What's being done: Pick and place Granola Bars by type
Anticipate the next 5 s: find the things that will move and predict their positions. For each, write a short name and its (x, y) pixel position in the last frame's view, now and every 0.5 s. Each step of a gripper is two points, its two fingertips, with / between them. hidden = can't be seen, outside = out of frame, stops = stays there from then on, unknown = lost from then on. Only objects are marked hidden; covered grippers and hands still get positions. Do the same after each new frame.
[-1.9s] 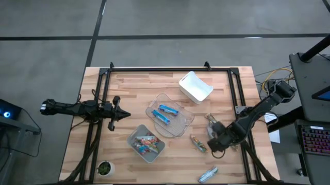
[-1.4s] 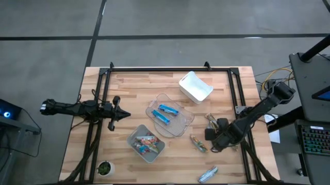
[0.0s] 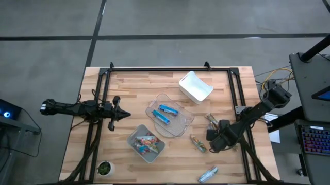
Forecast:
dark blue wrapped nut granola bar: (215, 133) (215, 133) (215, 132) (215, 132) (215, 132) (214, 131) (210, 130) (201, 123) (193, 116) (190, 111) (185, 110)
right gripper: (221, 131)/(211, 135) (220, 132)/(211, 135) (218, 133)/(213, 135) (217, 133)/(214, 135) (217, 133)/(214, 135) (216, 132)/(213, 134) (212, 130)/(209, 132) (203, 123)/(200, 126) (196, 116)/(193, 119) (192, 110)/(189, 113) (188, 109)/(185, 112)

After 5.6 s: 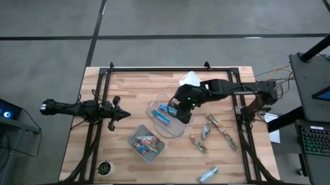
dark blue wrapped nut granola bar: (180, 108) (179, 108) (178, 108) (177, 110) (175, 113) (175, 114) (173, 118) stops
right gripper: (183, 107)/(180, 110) (181, 107)/(179, 110) (179, 106)/(178, 110) (178, 109)/(176, 113) (176, 112)/(175, 115) (176, 113)/(175, 116) (178, 110)/(173, 119) (178, 110)/(173, 119) (178, 110)/(174, 119) (182, 110)/(178, 119) (193, 120)/(194, 130)

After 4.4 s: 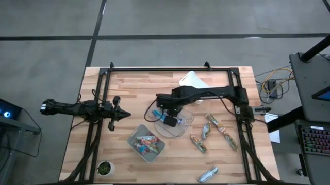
right gripper: (180, 108)/(175, 117) (191, 118)/(191, 128) (202, 128)/(206, 138) (209, 143)/(215, 152) (214, 155)/(221, 163) (213, 162)/(221, 170) (211, 165)/(219, 174) (209, 166)/(217, 175) (207, 167)/(214, 176) stops

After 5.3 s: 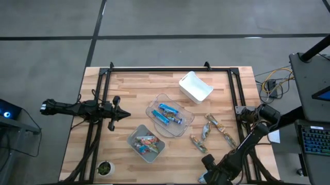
silver and light blue granola bar: (208, 175) (208, 175) (208, 175) (208, 174) (208, 175) (208, 177) (203, 174) (194, 167) (183, 155) (173, 138) (166, 116)
right gripper: (206, 169)/(213, 178) (207, 169)/(213, 178) (208, 171)/(211, 176) (208, 171)/(211, 175) (208, 172)/(211, 176) (208, 174)/(211, 178) (204, 171)/(206, 175) (195, 164)/(197, 168) (184, 152)/(185, 156) (174, 136)/(175, 140) (168, 114)/(167, 118)

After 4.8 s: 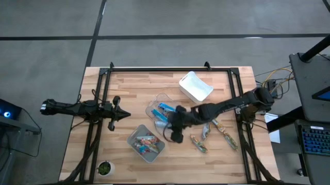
silver and light blue granola bar: (166, 124) (165, 98) (176, 92) (186, 86) (195, 81) (196, 84) (196, 86) (195, 86) (195, 88) (194, 92) (194, 92)
right gripper: (168, 123)/(168, 126) (168, 97)/(167, 101) (178, 91)/(177, 94) (188, 85)/(187, 88) (197, 80)/(195, 83) (197, 83)/(195, 86) (197, 85)/(195, 88) (197, 85)/(195, 88) (198, 84)/(194, 89) (199, 83)/(193, 90) (199, 81)/(193, 90)

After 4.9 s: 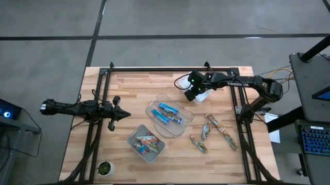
right gripper: (199, 82)/(193, 90) (201, 80)/(195, 88) (210, 82)/(206, 91) (213, 94)/(213, 103) (215, 108)/(219, 116) (216, 121)/(223, 129) (216, 122)/(225, 129) (215, 122)/(223, 129) (211, 123)/(219, 130) (208, 124)/(216, 130) (206, 123)/(215, 129)

